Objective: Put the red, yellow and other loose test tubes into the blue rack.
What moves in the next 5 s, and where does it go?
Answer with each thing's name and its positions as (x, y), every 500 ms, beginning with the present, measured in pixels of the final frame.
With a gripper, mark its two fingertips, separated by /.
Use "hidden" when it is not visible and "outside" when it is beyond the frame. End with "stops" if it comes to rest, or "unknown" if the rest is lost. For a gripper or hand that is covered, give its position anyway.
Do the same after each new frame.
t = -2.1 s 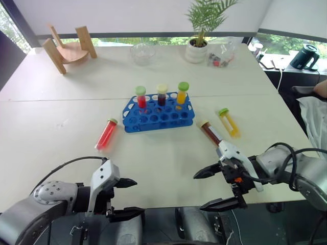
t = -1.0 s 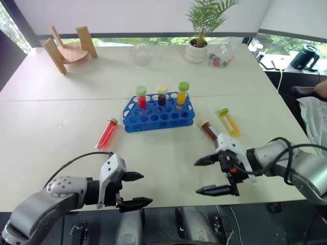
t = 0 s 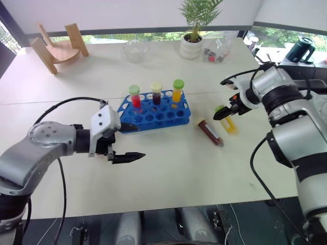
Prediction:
yellow test tube with green cap: (226, 120) (229, 119) (209, 58) (191, 85) (184, 95) (181, 108) (181, 108) (180, 108) (181, 109) (180, 108) (178, 108)
brown test tube with cream cap: (209, 133) (209, 133) (206, 132) hidden hidden hidden hidden (209, 133) (208, 133) (181, 130) (158, 84)
left gripper: (140, 129)/(146, 155) (136, 127)/(142, 152) (117, 120)/(123, 140) (117, 119)/(123, 138) (118, 121)/(125, 141) (121, 121)/(128, 141) (122, 124)/(128, 147) (124, 127)/(129, 152) (122, 124)/(128, 149) (109, 115)/(116, 135) (103, 113)/(110, 132)
right gripper: (226, 106)/(214, 118) (229, 110)/(220, 119) (217, 50)/(201, 52) (198, 78)/(184, 80) (190, 88)/(176, 91) (188, 90)/(167, 102) (198, 105)/(181, 116) (208, 120)/(195, 131) (207, 125)/(200, 135) (181, 122)/(175, 133) (163, 75)/(150, 77)

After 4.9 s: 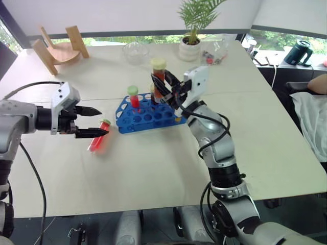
yellow test tube with green cap: (180, 108) (178, 108) (178, 108) (178, 108) (179, 109) (179, 109) (181, 109) (183, 109) (185, 109) stops
brown test tube with cream cap: (159, 81) (156, 91) (152, 101) (155, 102) (156, 109) (157, 112) (159, 112) (161, 112) (163, 111) stops
red test tube with green cap: (99, 136) (98, 136) (98, 136) (98, 136) (98, 136) (98, 136) (100, 136) (102, 135) (96, 131) (120, 106) (137, 103)
left gripper: (102, 113)/(109, 132) (103, 114)/(110, 133) (103, 115)/(111, 134) (104, 114)/(111, 133) (104, 114)/(111, 133) (98, 108)/(110, 125) (104, 121)/(107, 124) (107, 126)/(110, 133) (105, 122)/(107, 127) (120, 94)/(126, 97) (136, 90)/(144, 94)
right gripper: (165, 70)/(151, 74) (160, 83)/(147, 86) (156, 94)/(144, 97) (160, 94)/(148, 99) (161, 104)/(150, 108) (165, 95)/(141, 110) (157, 123)/(160, 156) (166, 130)/(167, 164) (170, 126)/(169, 157) (187, 113)/(181, 138) (193, 111)/(186, 132)

